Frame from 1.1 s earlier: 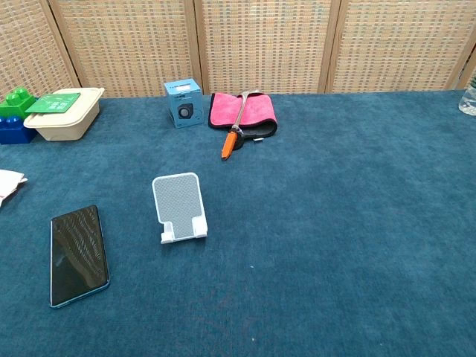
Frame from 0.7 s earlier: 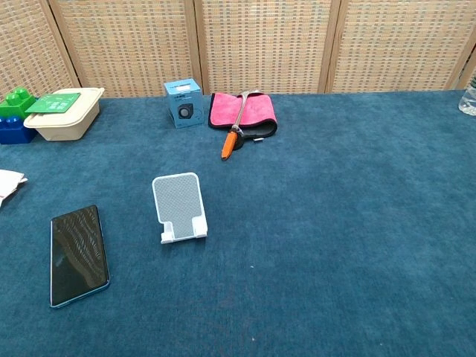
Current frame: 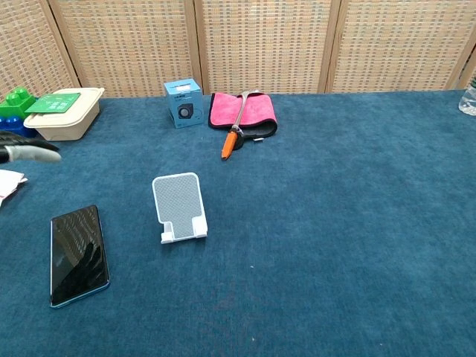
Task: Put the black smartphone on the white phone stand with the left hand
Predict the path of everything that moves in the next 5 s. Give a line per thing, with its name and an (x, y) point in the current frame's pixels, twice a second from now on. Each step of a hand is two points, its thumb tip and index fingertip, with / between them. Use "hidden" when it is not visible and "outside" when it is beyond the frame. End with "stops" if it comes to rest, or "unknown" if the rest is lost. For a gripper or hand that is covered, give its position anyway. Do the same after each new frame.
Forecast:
black smartphone: (77, 254) (77, 254) (77, 254) (77, 254) (73, 229) (92, 147) (154, 149) (169, 174) (175, 187) (175, 192) (176, 193)
left silver robot hand: (0, 217)/(60, 158) (40, 257)/(119, 195) (45, 267)/(123, 215) (43, 274)/(118, 231) (44, 246)/(100, 208) (60, 153)/(122, 125) (125, 139)/(189, 133) (141, 164)/(204, 161) (147, 178)/(218, 173) (146, 183)/(240, 173) (140, 156)/(242, 145)

